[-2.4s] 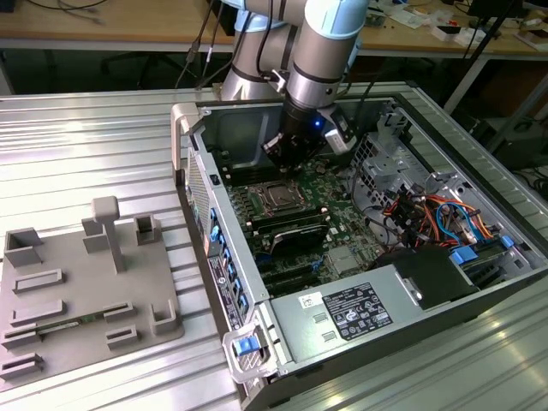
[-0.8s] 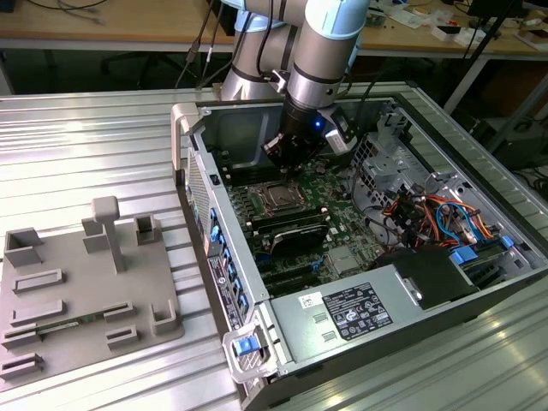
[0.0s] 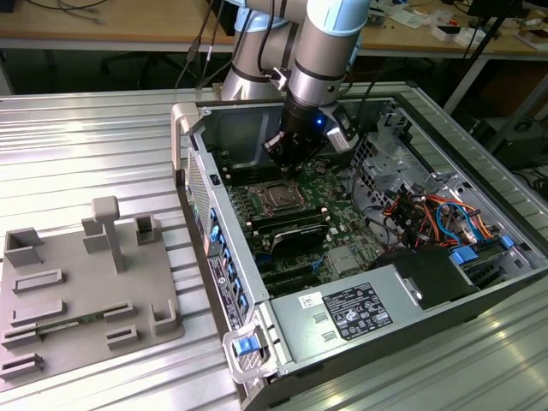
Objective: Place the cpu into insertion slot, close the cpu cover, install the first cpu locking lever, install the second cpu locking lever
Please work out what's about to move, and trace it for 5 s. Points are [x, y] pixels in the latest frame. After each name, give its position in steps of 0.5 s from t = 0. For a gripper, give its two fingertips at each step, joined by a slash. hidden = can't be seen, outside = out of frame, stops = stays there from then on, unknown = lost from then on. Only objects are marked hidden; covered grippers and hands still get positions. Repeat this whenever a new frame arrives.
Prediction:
gripper: [287, 176]/[287, 176] [288, 178]/[288, 178] [289, 180]/[289, 180] [291, 181]/[291, 181] [292, 180]/[291, 180] [292, 182]/[292, 182] [294, 185]/[294, 185] [298, 185]/[298, 185] [300, 184]/[300, 185] stops

